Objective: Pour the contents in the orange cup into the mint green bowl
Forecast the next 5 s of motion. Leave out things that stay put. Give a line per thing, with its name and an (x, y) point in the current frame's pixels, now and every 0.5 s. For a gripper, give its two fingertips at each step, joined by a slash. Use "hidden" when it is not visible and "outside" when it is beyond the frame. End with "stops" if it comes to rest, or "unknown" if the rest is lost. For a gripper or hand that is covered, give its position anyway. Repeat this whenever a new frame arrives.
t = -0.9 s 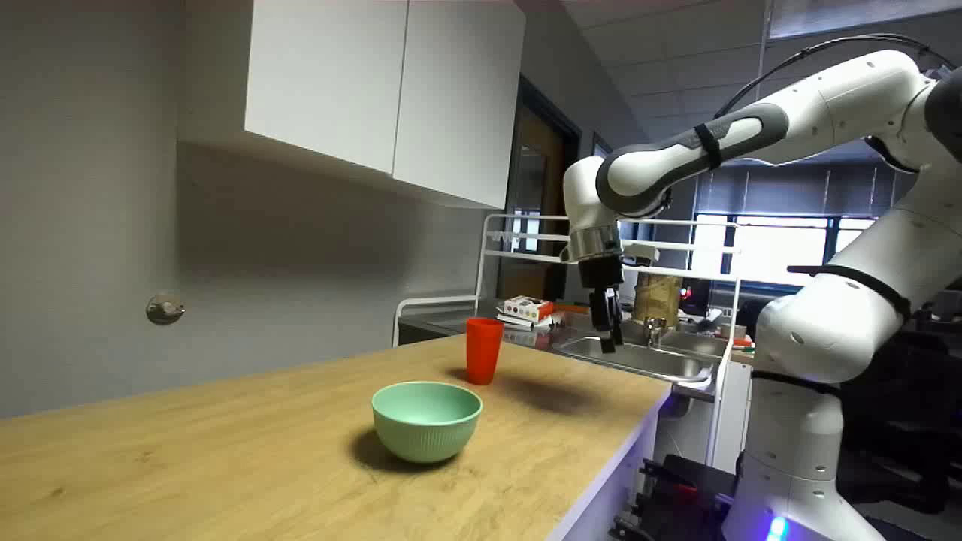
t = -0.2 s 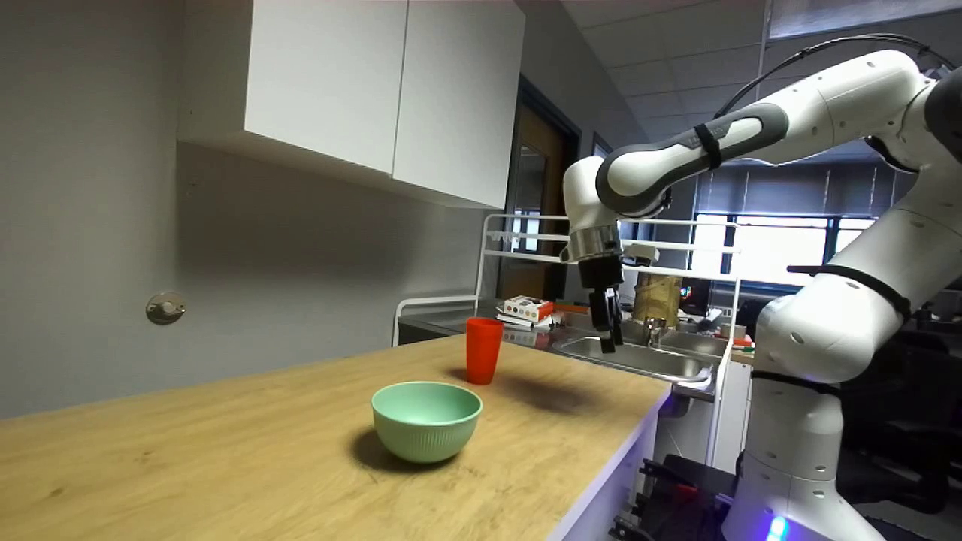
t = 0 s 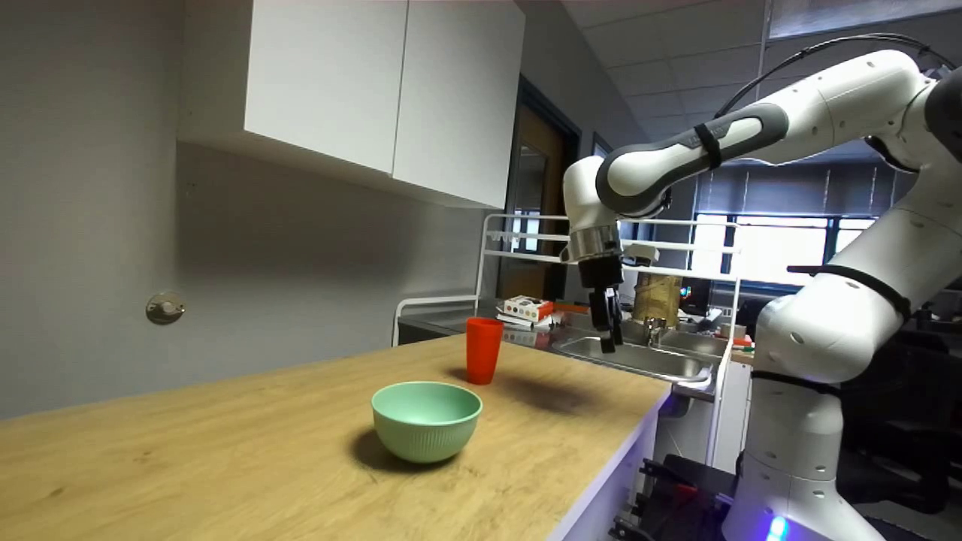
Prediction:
gripper: (616, 343)/(608, 350) (615, 343)/(608, 350) (591, 333)/(580, 340) (544, 309)/(527, 312) (514, 305)/(493, 306) (502, 313)/(478, 312) (503, 316)/(479, 313) (505, 323)/(481, 319) (504, 336)/(486, 334) (497, 340)/(494, 339) (493, 340)/(492, 340)

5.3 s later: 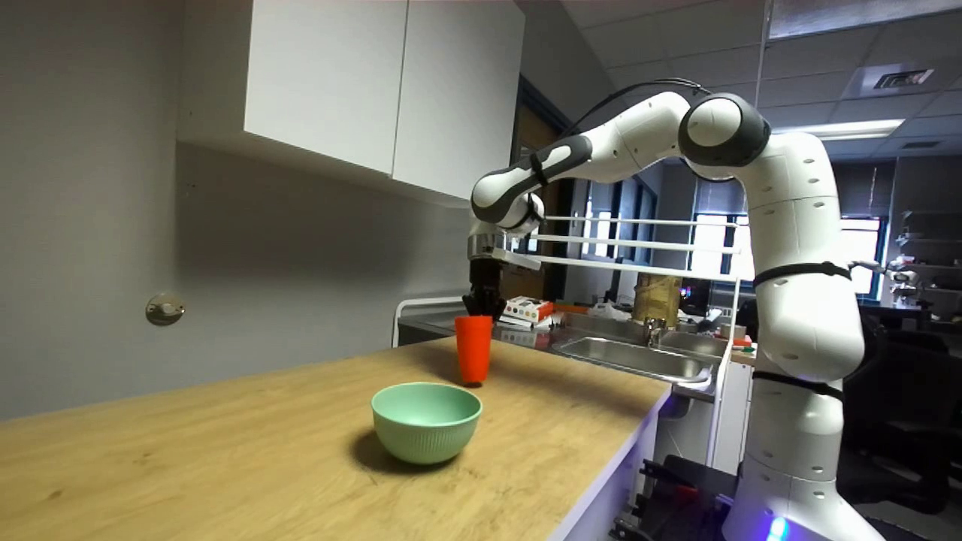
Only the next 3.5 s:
orange cup: (473, 349) (451, 340) (454, 352) (459, 366) (462, 375) (450, 356) hidden hidden
mint green bowl: (427, 421) (427, 421) (417, 428) (407, 436) (398, 443) (398, 443) hidden hidden
gripper: (486, 337)/(485, 337) (464, 324)/(463, 324) (459, 340)/(458, 341) (467, 358)/(467, 360) (473, 349)/(472, 351) (464, 320)/(463, 323) (447, 317)/(446, 320) (430, 319)/(429, 322)

